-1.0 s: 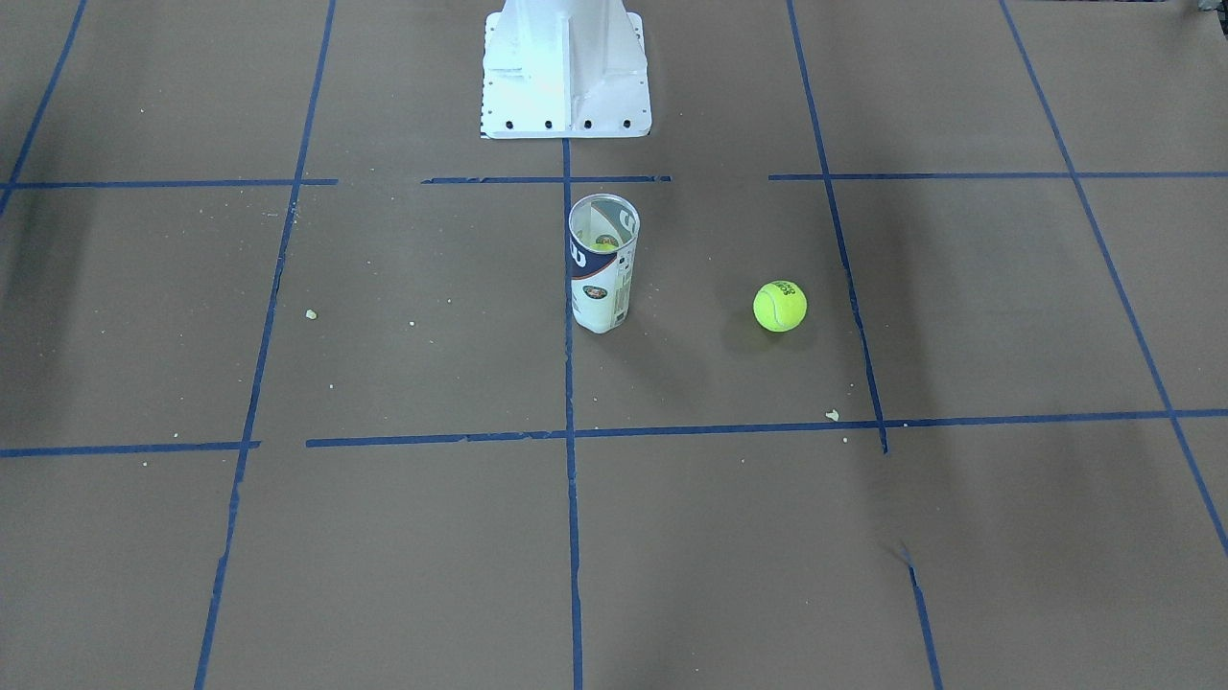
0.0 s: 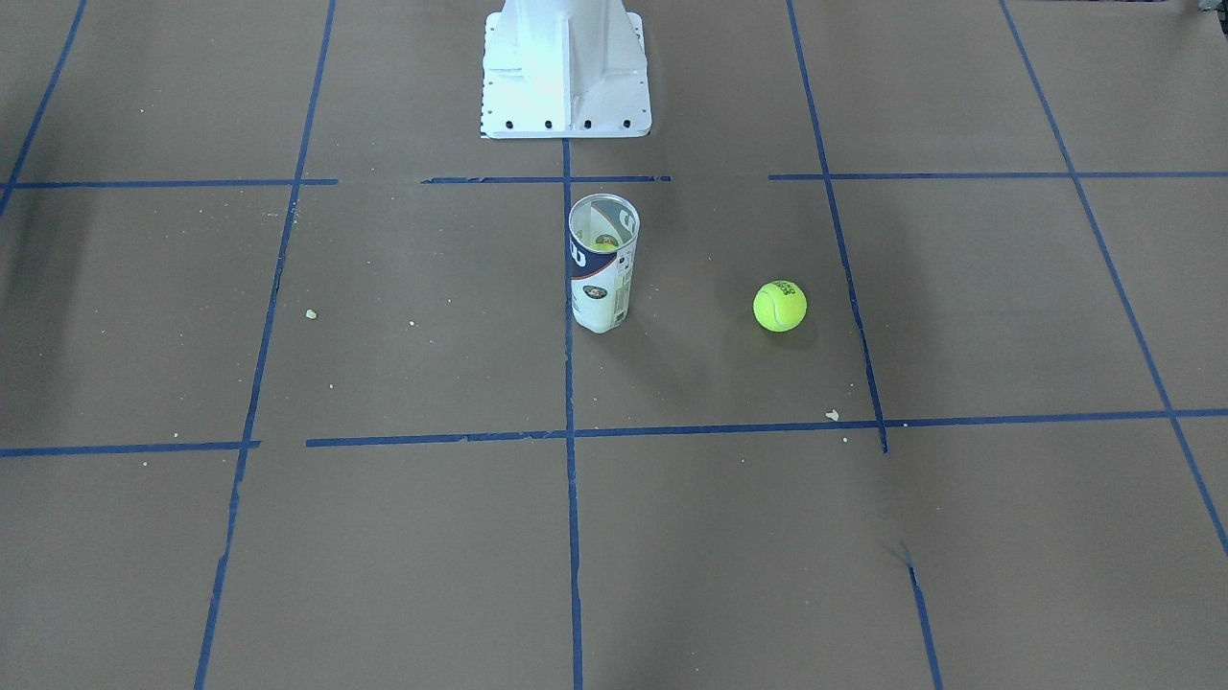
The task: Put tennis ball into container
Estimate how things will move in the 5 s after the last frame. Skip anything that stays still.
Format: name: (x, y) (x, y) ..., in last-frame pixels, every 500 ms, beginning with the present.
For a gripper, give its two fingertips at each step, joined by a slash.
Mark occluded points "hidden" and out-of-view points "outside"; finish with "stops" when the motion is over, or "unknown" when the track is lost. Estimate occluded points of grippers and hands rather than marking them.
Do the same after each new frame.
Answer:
yellow tennis ball: (779, 307) (779, 307) (779, 307) (779, 307) (779, 307) (779, 307) (782, 303) (813, 258) (791, 219) (693, 189) (640, 199)
robot's left gripper: outside (1062, 225)/(978, 230) (914, 272)/(838, 272) (842, 292)/(775, 294) (823, 295)/(759, 298) (814, 304)/(753, 306) (798, 302)/(755, 304) (834, 255)/(784, 258) (832, 186)/(774, 193) (678, 176)/(622, 187) (633, 191)/(578, 202)

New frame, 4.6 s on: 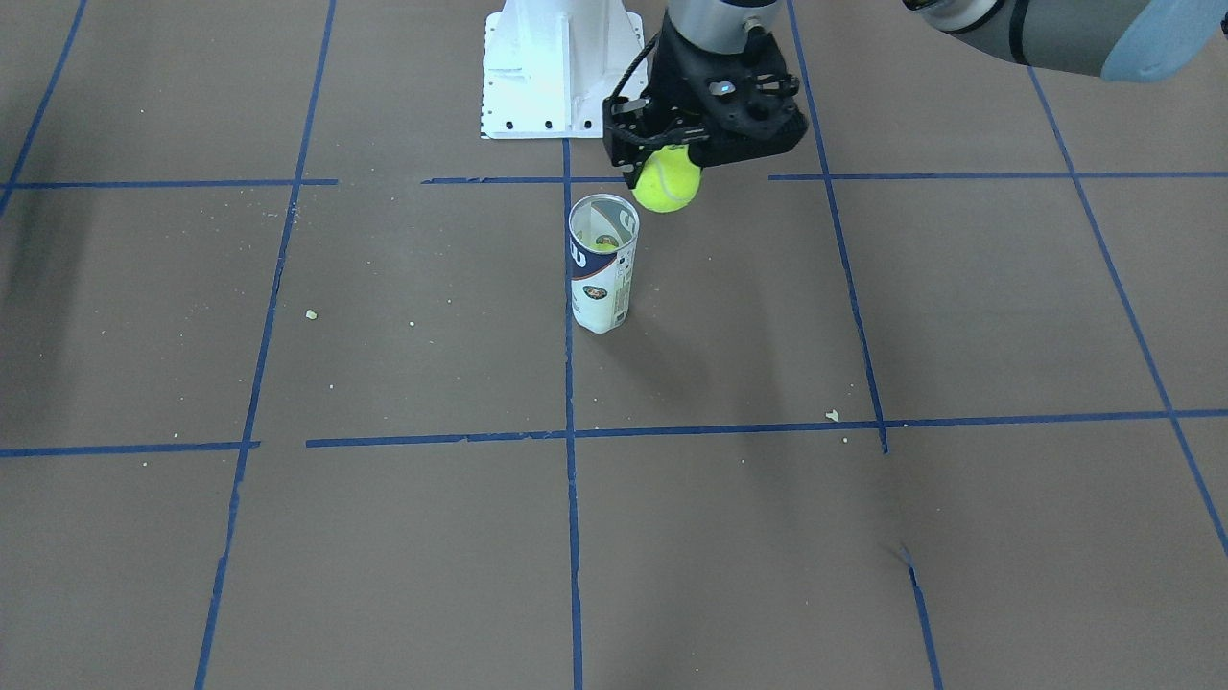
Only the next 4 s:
yellow tennis ball: (666, 180) (629, 206) (604, 229) stops
robot's left gripper: (654, 183)/(598, 194) (631, 191)/(577, 202) (643, 188)/(566, 200) (665, 163)/(584, 168) (895, 260)/(802, 255) outside/(1149, 329) outside outside outside

